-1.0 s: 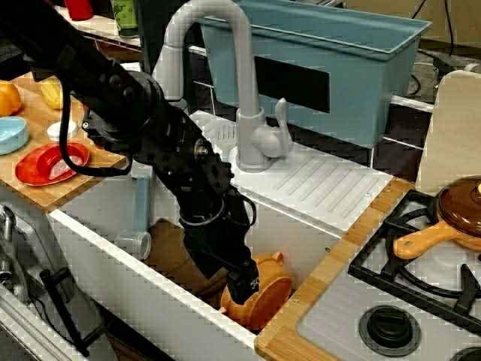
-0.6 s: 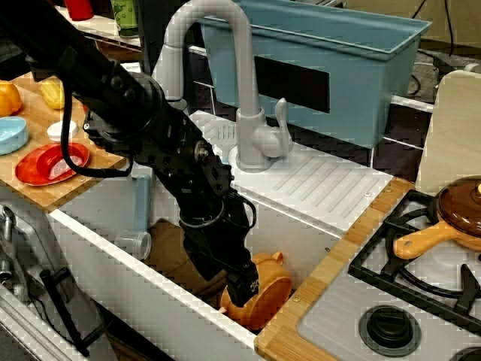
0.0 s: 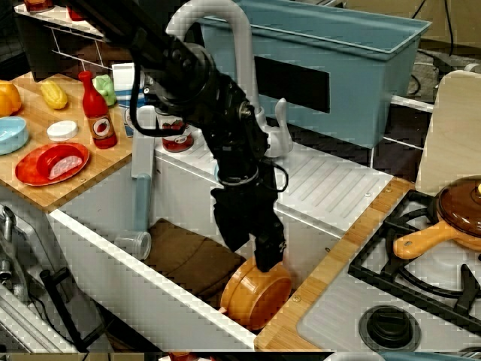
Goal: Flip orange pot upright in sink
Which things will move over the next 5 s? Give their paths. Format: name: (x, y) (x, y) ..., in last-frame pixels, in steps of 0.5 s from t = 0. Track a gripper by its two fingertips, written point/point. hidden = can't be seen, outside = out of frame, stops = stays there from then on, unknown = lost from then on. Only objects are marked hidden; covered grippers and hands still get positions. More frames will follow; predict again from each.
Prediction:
black robot gripper: (265, 270)/(234, 250) (244, 269)/(215, 251) (234, 276)/(207, 264) (238, 276)/(213, 272) (243, 277)/(218, 273) (251, 278)/(227, 278) (250, 282)/(227, 281) (250, 281)/(228, 280) (258, 274)/(235, 275) (262, 269)/(238, 272) (270, 277)/(243, 276)

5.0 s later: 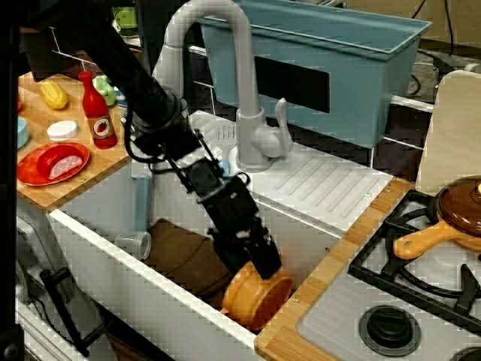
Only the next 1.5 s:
orange pot: (258, 293) (271, 299) (275, 301) (275, 301)
black robot gripper: (270, 277)/(243, 276) (271, 288)/(253, 290) (259, 303)/(249, 307) (254, 311)/(237, 309)

